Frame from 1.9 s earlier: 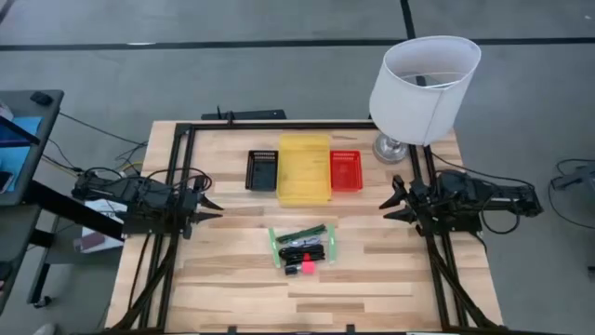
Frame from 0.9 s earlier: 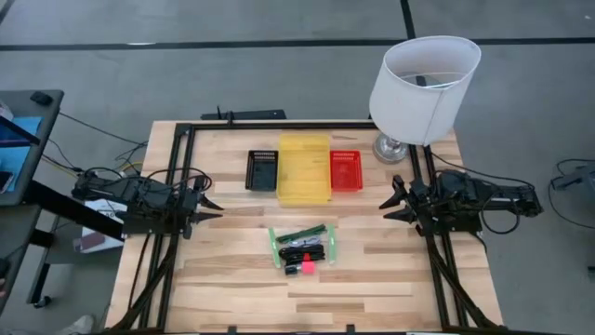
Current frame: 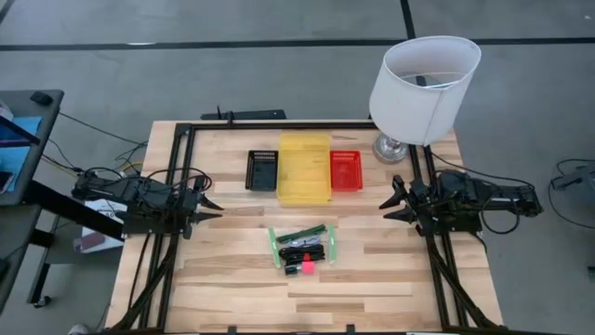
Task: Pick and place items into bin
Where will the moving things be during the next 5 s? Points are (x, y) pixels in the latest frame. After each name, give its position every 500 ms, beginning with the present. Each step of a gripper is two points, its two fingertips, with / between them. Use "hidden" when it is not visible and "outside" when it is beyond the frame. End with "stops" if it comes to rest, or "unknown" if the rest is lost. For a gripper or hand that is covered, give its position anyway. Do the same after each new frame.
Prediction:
robot's right gripper: (383, 217)/(379, 209) (383, 217)/(379, 209) (383, 217)/(379, 209) (383, 217)/(379, 209) (382, 215)/(378, 207) (388, 211)/(384, 203) (377, 203)/(374, 193) (357, 205)/(356, 196) (353, 214)/(353, 207) (352, 220)/(354, 216) (339, 219)/(343, 216)

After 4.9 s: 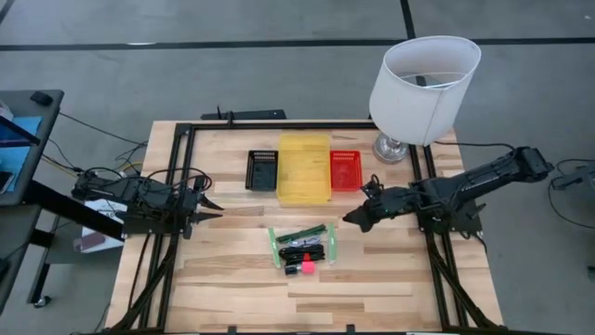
robot's right gripper: (342, 219)/(345, 216) (337, 219)/(344, 215) (334, 230)/(341, 228) (331, 230)/(344, 228) (328, 234)/(341, 233) (324, 242)/(336, 240) stops

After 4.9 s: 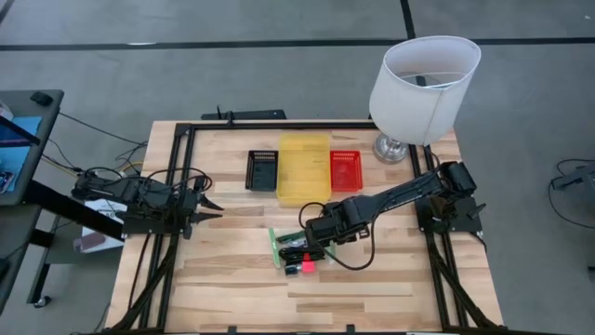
pale green packet: (331, 243) (331, 243) (332, 243) (333, 242) (338, 234) (343, 215) (346, 184) (349, 166) (350, 160) (349, 162) (346, 167)
green packet with white label: (274, 248) (274, 248) (273, 248) (270, 249) (267, 251) (261, 254) stops
robot's right gripper: (326, 242)/(338, 240) (326, 248)/(338, 245) (327, 248)/(334, 246) (330, 247)/(333, 246) (333, 242)/(336, 242) (339, 218)/(343, 218) (344, 185)/(348, 185) (348, 164)/(351, 163) stops

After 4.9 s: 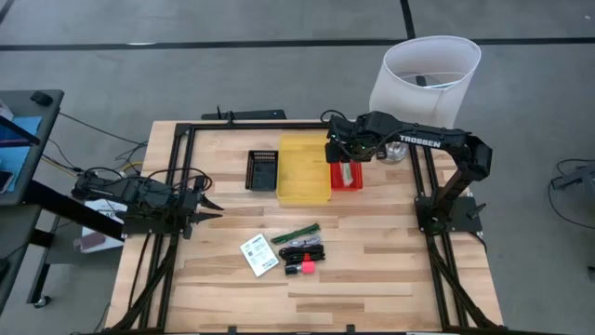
robot's left gripper: (224, 211)/(223, 216) (224, 211)/(223, 216) (224, 211)/(223, 216) (224, 211)/(223, 216) (224, 211)/(223, 216) (224, 211)/(223, 216) (225, 208)/(224, 213) (224, 189)/(225, 194) (223, 188)/(223, 192) (238, 202)/(237, 207) (247, 212)/(247, 223)
robot's right gripper: (346, 160)/(353, 160) (345, 160)/(353, 160) (344, 163)/(352, 162) (333, 194)/(341, 192) (307, 223)/(314, 220) (305, 232)/(310, 228) (305, 232)/(311, 227) (313, 229)/(318, 223) (327, 211)/(331, 204) (328, 200)/(331, 194) (337, 198)/(339, 192)

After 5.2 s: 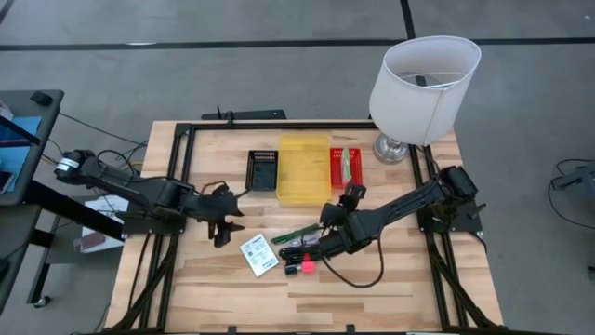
robot's left gripper: (245, 217)/(246, 228) (248, 226)/(250, 236) (254, 241)/(257, 252) (262, 256)/(266, 269) (259, 262)/(264, 274) (257, 268)/(262, 279) (257, 266)/(263, 277) (257, 269)/(262, 280) (258, 271)/(262, 282) (256, 264)/(261, 275) (259, 264)/(263, 276)
robot's right gripper: (338, 204)/(340, 197) (343, 206)/(345, 200) (354, 200)/(356, 194) (354, 202)/(356, 195) (356, 209)/(357, 202) (358, 216)/(358, 209) stops

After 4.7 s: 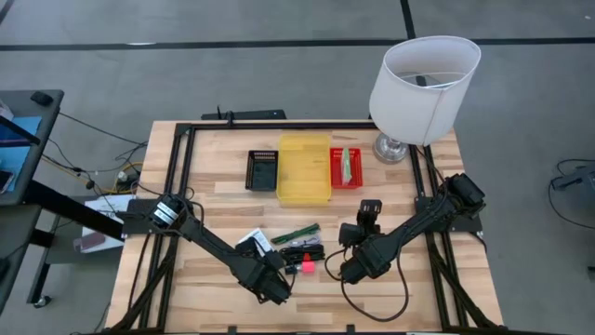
green packet with white label: (258, 249) (257, 254) (257, 253) (256, 252) (258, 248) (258, 243) (254, 249) (255, 251) (255, 251) (253, 247) (248, 240)
robot's left gripper: (256, 264)/(261, 275) (259, 264)/(264, 275) (259, 262)/(263, 273) (259, 262)/(263, 274) (259, 263)/(260, 264) (257, 263)/(257, 263) (252, 270)/(252, 270) (253, 273)/(253, 273) (255, 269)/(257, 274) (249, 261)/(254, 271) (246, 258)/(247, 259)

